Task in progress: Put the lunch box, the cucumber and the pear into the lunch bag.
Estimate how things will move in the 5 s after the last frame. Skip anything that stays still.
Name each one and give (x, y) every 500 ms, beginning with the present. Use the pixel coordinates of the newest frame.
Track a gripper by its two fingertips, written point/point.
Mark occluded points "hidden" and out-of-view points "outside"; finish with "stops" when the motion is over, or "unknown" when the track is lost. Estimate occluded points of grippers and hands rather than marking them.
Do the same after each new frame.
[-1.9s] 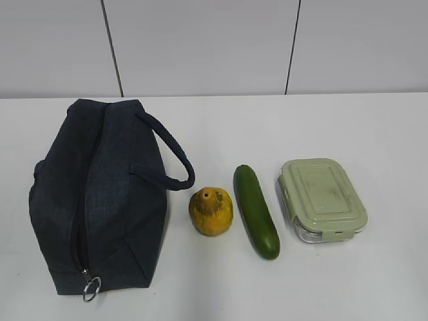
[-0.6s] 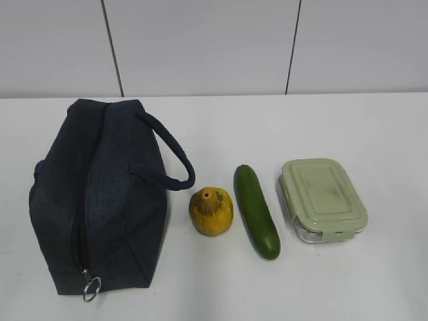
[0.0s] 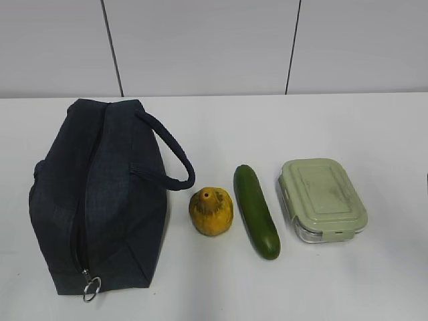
robot's right gripper: outside (391, 129)/outside (393, 136)/(424, 144) (354, 124)/(370, 138) (364, 134)/(380, 146) (385, 145)/(399, 157) (375, 166)/(388, 178) (367, 155)/(378, 168) (367, 155)/(378, 167) (368, 166)/(386, 181) (365, 174)/(385, 191)

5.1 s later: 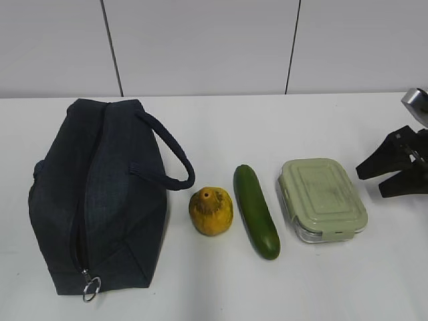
robot's right gripper: (362, 174)/(382, 191) (348, 183)/(368, 196) (345, 181)/(363, 193) (342, 177)/(359, 188) (337, 189)/(352, 202) (332, 190)/(346, 204) (331, 191)/(342, 203) stops

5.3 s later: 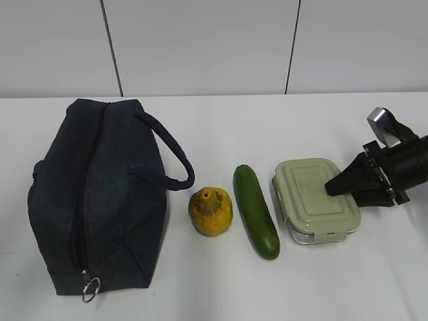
green-lidded lunch box: (316, 200) (316, 200) (316, 200) (316, 200) (316, 200) (316, 200) (317, 198) (319, 193) (315, 182) (302, 167) (285, 150)
robot's left gripper: outside outside/(6, 188) (15, 207)/(30, 201) (26, 215)/(39, 210) (32, 209)/(45, 204) (43, 212)/(47, 211) (51, 200)/(51, 199) stops
robot's right gripper: (332, 192)/(341, 202) (332, 192)/(341, 202) (332, 192)/(341, 202) (332, 192)/(341, 202) (332, 192)/(341, 202) (332, 192)/(341, 202) (332, 191)/(341, 202) (335, 182)/(346, 193) (334, 173)/(345, 184) (333, 155)/(344, 166) (306, 138)/(317, 150)

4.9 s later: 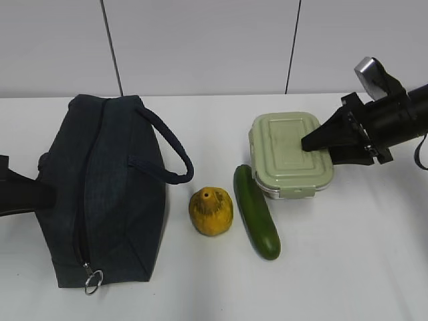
dark blue lunch bag: (102, 191) (102, 191) (103, 191) (107, 188) (117, 188) (130, 193) (136, 195) (141, 193) (143, 190) stops
green-lidded lunch box: (291, 154) (254, 124) (209, 90) (142, 54) (98, 51) (105, 67) (123, 99) (149, 137) (156, 153) (157, 165) (151, 174)
robot's left gripper: (50, 198)/(50, 198) (49, 199)/(49, 199) (49, 199)/(49, 199) (54, 187)/(54, 187) (61, 171)/(61, 171) (103, 186)/(103, 186) (102, 191)/(102, 191) (101, 194)/(101, 194) (99, 191)/(99, 191) stops
robot's right gripper: (308, 145)/(318, 157) (293, 111)/(303, 126) (232, 78)/(241, 95) (176, 36)/(186, 59) (131, 35)/(142, 59) (136, 42)/(148, 64) (142, 88)/(153, 106) (168, 123)/(181, 134) (190, 141)/(206, 146) (167, 149)/(186, 152) (147, 164)/(167, 163)

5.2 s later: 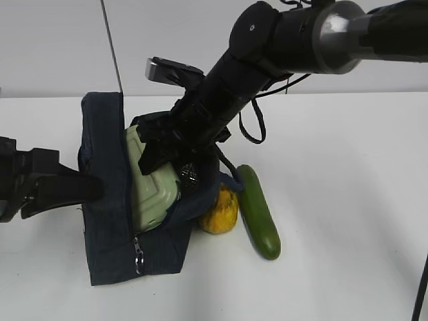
green-lidded lunch box: (148, 177) (152, 181) (155, 184) (157, 187) stops
green cucumber: (257, 212) (259, 212) (260, 211) (261, 211) (261, 211) (261, 211) (261, 211) (263, 210) (270, 209) (278, 208) (290, 195)
robot's right gripper: (150, 166)/(171, 164) (160, 158)/(184, 151) (159, 136)/(183, 128) (200, 77)/(226, 65) (239, 101)/(265, 91) (268, 172)/(293, 163) (245, 185)/(276, 179) (250, 192)/(281, 186) (258, 189)/(290, 187) (261, 202)/(290, 200) (270, 203)/(292, 199)

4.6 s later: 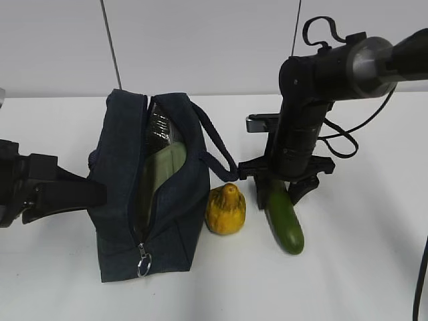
green cucumber: (281, 208) (292, 194) (291, 142) (234, 91) (190, 102) (174, 139) (159, 178) stops
robot's right gripper: (262, 203)/(289, 201) (271, 202)/(293, 198) (280, 133)/(303, 127) (213, 81)/(236, 84) (142, 88)/(164, 97) (147, 127)/(169, 132) (145, 128)/(175, 133) (196, 98)/(221, 92) (241, 102)/(262, 95) (284, 175)/(305, 165) (261, 211)/(280, 200)

